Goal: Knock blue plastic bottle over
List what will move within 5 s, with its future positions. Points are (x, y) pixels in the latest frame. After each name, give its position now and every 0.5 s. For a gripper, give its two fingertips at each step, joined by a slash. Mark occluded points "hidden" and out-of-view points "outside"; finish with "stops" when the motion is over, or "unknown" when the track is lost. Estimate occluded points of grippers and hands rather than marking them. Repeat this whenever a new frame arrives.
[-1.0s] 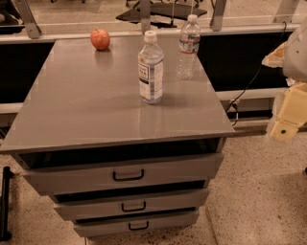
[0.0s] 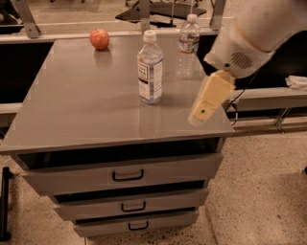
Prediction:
bluish plastic bottle with white tea label: (151, 70) (151, 70) (151, 70) (151, 70) (151, 70) (151, 70) (150, 70) (141, 62) (131, 58) (122, 60) (114, 65)
robot gripper with yellow fingers: (194, 123)/(205, 59) (152, 109)/(174, 55) (150, 105)/(173, 52) (154, 103)/(175, 52) (152, 95)/(172, 52) (143, 91)/(159, 56) (136, 81)/(141, 67) (130, 72)/(135, 59) (120, 67)/(126, 56) (113, 70)/(119, 58) (106, 73)/(111, 62)

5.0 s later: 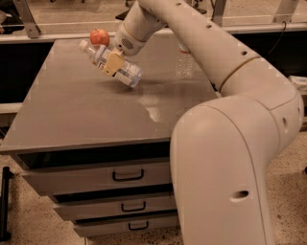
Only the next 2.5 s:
bluish plastic bottle with white tea label: (114, 65) (109, 71) (105, 77) (102, 82) stops
robot gripper with yellow fingers: (106, 73)/(111, 62) (99, 80)/(108, 64) (93, 87)/(104, 65) (88, 92)/(101, 64) (101, 85)/(115, 53) (115, 78)/(130, 45)

